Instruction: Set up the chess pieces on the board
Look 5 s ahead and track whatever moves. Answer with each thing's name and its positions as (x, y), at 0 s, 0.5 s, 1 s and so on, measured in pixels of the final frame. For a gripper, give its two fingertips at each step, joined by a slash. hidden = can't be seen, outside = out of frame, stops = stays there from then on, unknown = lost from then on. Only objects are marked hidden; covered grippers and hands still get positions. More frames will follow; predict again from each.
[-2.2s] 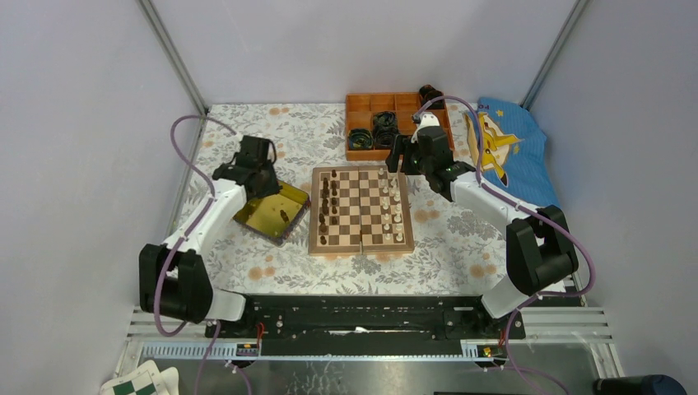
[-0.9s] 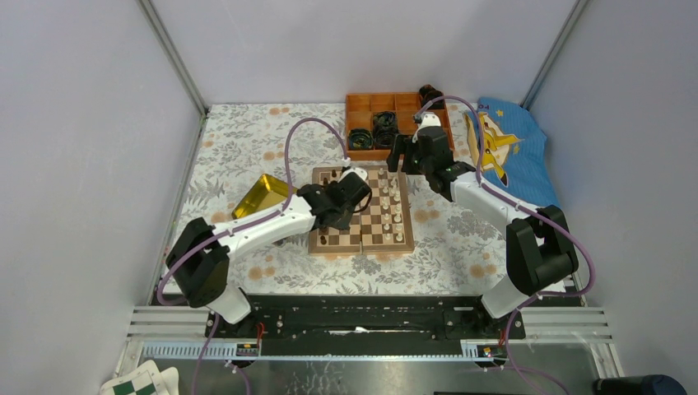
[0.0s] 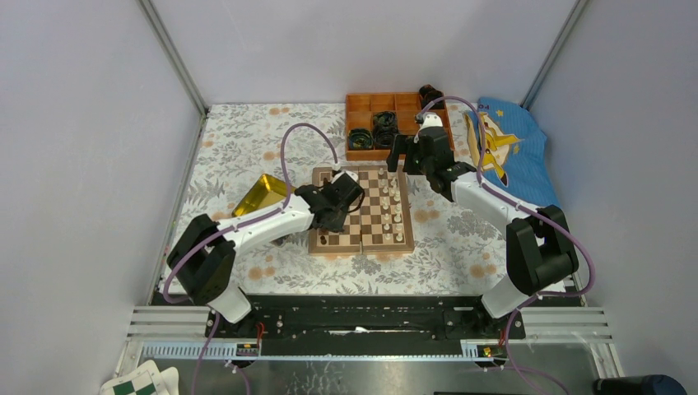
robot's left gripper: (331, 225)/(332, 225) (333, 226)/(334, 226) (333, 227)/(334, 227) (332, 227)/(336, 228) (331, 227)/(336, 228) (329, 222)/(337, 223) (324, 208)/(336, 209) (276, 192)/(289, 188) (271, 206)/(282, 201) (274, 213)/(284, 208) (274, 213)/(283, 209)

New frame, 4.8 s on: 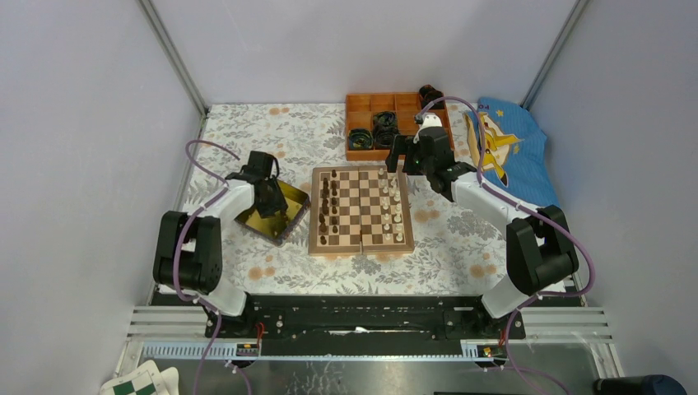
robot's left gripper: (274, 213)/(283, 209) (276, 212)/(280, 210) (277, 210)/(278, 209) (275, 206)/(276, 205) (284, 196)/(286, 196) (321, 218)/(322, 219) (334, 234)/(336, 234) stops

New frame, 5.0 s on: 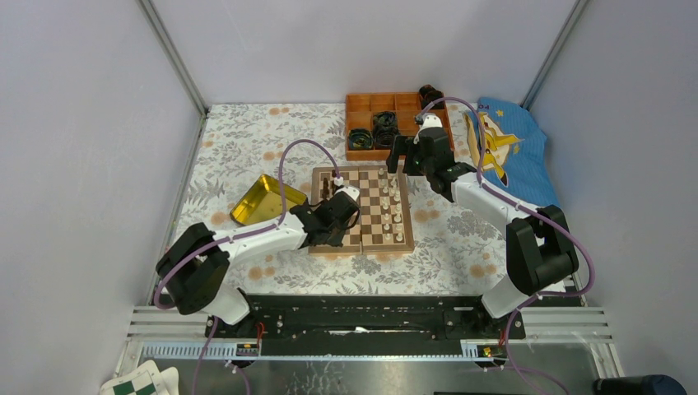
dark chess rook: hidden hidden hidden (284, 218) (284, 218) (284, 218) (283, 217) (281, 215) (279, 212) (276, 201) (296, 171)
robot's left gripper: (333, 235)/(336, 236) (332, 235)/(337, 237) (337, 219)/(343, 221) (267, 180)/(283, 174) (265, 212)/(281, 206) (273, 215)/(287, 209) (276, 216)/(285, 213) (280, 214)/(281, 214) (276, 206)/(278, 206) (274, 199)/(276, 198) (294, 165)/(296, 165)

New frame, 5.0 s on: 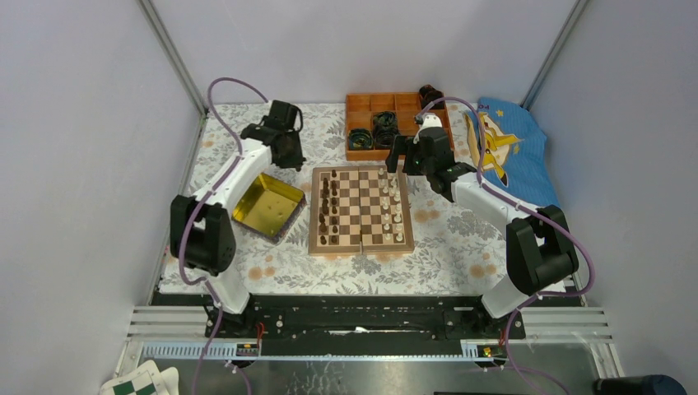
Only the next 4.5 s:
dark chess rook: (298, 169) (318, 169) (322, 171) stops
robot's left gripper: (295, 165)/(297, 165) (314, 165)/(316, 165) (320, 167)/(322, 167) (320, 170)/(322, 170) (321, 171)/(323, 171) (321, 171)/(324, 171) (318, 170)/(324, 170) (301, 149)/(318, 147) (253, 167)/(283, 156) (237, 182)/(265, 168)
robot's right gripper: (388, 160)/(414, 161) (388, 161)/(414, 161) (388, 161)/(414, 162) (387, 164)/(414, 165) (387, 166)/(414, 166) (387, 166)/(414, 166) (387, 166)/(414, 166) (388, 166)/(414, 165) (405, 162)/(434, 161) (425, 163)/(456, 165)

